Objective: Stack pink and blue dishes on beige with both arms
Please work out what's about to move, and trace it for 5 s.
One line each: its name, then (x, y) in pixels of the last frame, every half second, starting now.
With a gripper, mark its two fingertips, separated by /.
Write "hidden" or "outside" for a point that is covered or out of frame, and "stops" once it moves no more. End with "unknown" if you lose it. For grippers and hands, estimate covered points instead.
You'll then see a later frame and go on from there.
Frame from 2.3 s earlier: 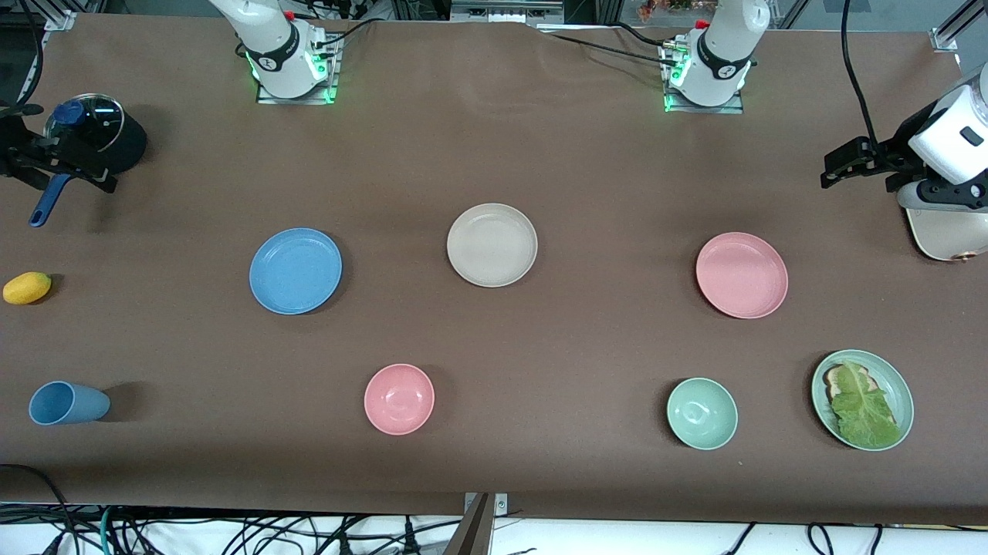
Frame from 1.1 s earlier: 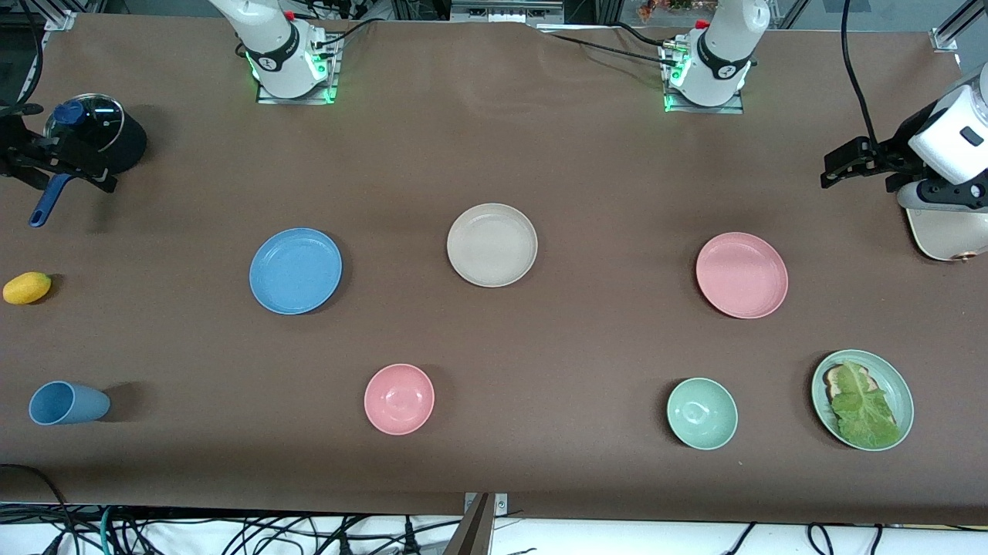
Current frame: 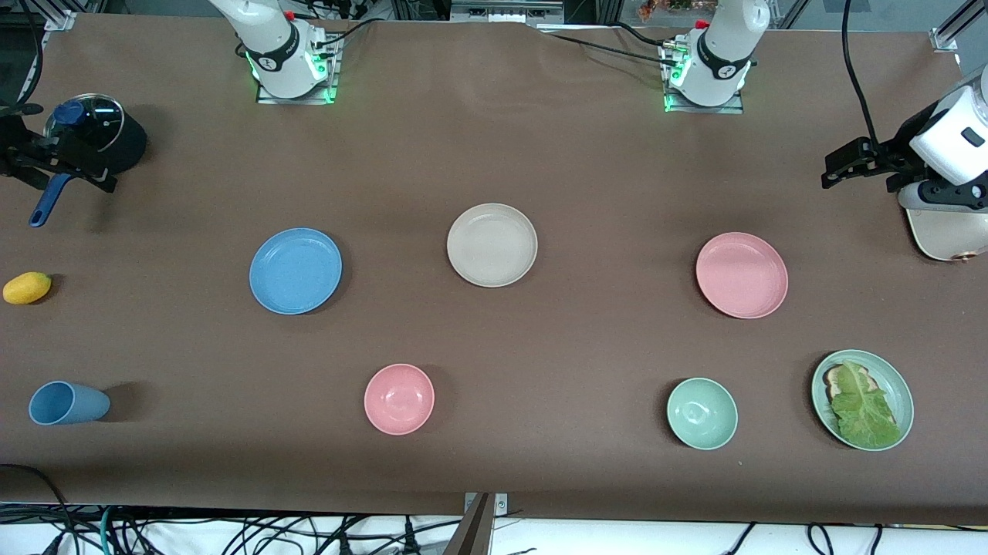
pink plate: (741, 274) (741, 274) (741, 274) (741, 274) (741, 274) (741, 274) (741, 271) (738, 267) (715, 268) (631, 265) (536, 247)
robot's left gripper: (826, 181)/(886, 185) (827, 182)/(887, 185) (853, 186)/(911, 186) (851, 228)/(901, 230) (795, 247)/(838, 251) (773, 264)/(807, 269) (777, 269)/(786, 271) (777, 273)/(781, 274) (757, 274)/(759, 275) (676, 269)/(678, 270) (577, 244)/(579, 245)
robot's right gripper: (49, 185)/(111, 187) (49, 185)/(111, 187) (49, 185)/(111, 187) (67, 192)/(126, 195) (128, 228)/(179, 230) (205, 255)/(252, 261) (279, 261)/(321, 269) (309, 253)/(348, 260) (312, 259)/(350, 262) (330, 264)/(344, 264) (335, 266)/(339, 266)

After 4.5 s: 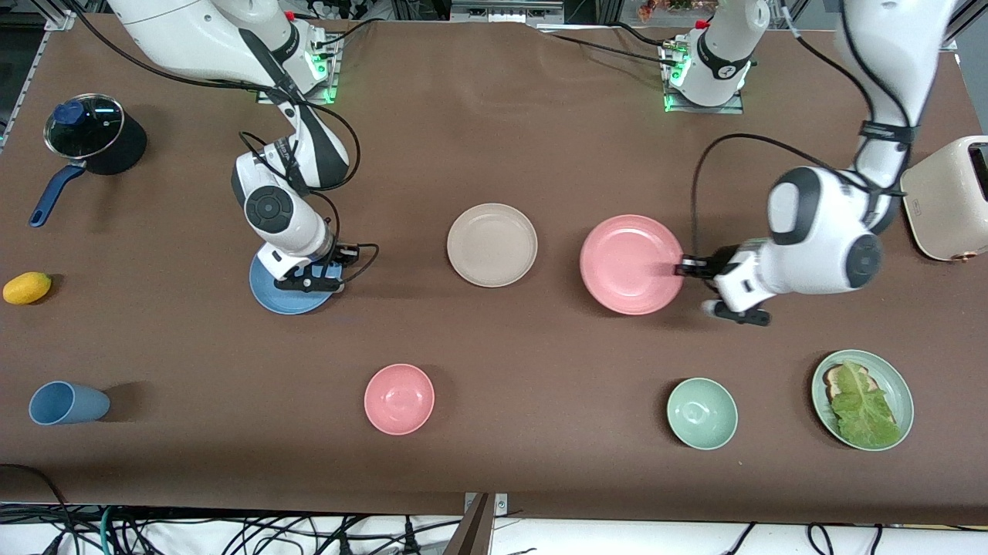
pink plate: (631, 265) (536, 247) (489, 235) (488, 238) stops
blue plate: (295, 271) (292, 269) (286, 273) (310, 266) (336, 259) (399, 246) (454, 240) (473, 241) (481, 241) (488, 242) (491, 242)
robot's left gripper: (676, 269)/(678, 270) (577, 244)/(579, 245) (529, 233)/(531, 233) (519, 233)/(540, 235) (567, 224)/(613, 228) (692, 223)/(749, 226) (792, 187)/(853, 192) (803, 179)/(862, 184) stops
robot's right gripper: (330, 264)/(344, 264) (335, 266)/(339, 266) (326, 269)/(328, 269) (325, 266)/(327, 266) (369, 258)/(371, 258) (448, 243)/(451, 243) (500, 233)/(502, 233) (525, 230)/(527, 230) (521, 229)/(537, 229) (508, 232)/(552, 233) (454, 246)/(500, 252)

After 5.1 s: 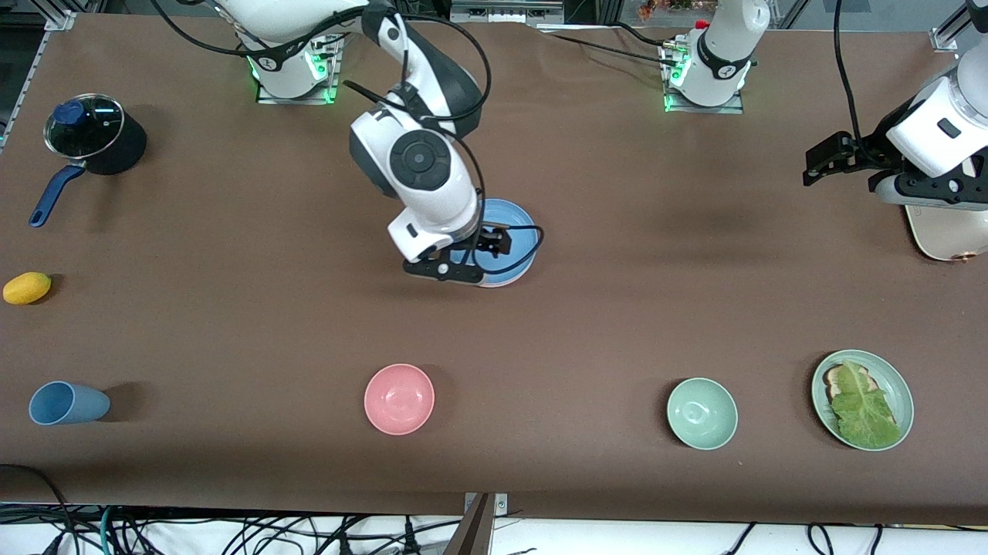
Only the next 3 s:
robot's right gripper: (448, 247)/(495, 253) (392, 262)/(439, 269) (276, 254)/(325, 261) (147, 204)/(201, 211) (74, 170)/(134, 178) (62, 171)/(122, 180) (63, 176)/(122, 186)

